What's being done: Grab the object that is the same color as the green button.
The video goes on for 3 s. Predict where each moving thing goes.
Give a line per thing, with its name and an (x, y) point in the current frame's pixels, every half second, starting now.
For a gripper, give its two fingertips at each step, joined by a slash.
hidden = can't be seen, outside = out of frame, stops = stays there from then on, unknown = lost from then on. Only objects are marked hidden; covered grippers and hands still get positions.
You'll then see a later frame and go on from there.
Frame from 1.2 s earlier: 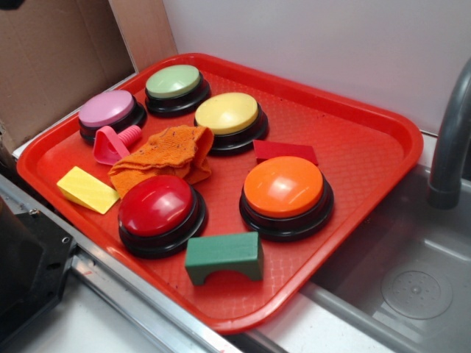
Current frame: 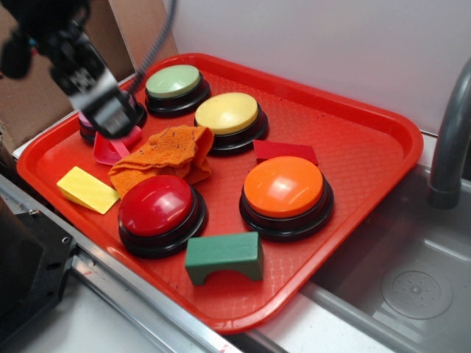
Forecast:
green arch block: (224, 258) (224, 258) (224, 258) (225, 259) (218, 247) (193, 200) (158, 135)
robot's right gripper: (112, 86)/(133, 121) (190, 157)/(203, 206) (215, 208)/(224, 266) (229, 237)/(236, 297) (238, 251)/(246, 297) (205, 206)/(222, 243) (146, 102)/(174, 118)

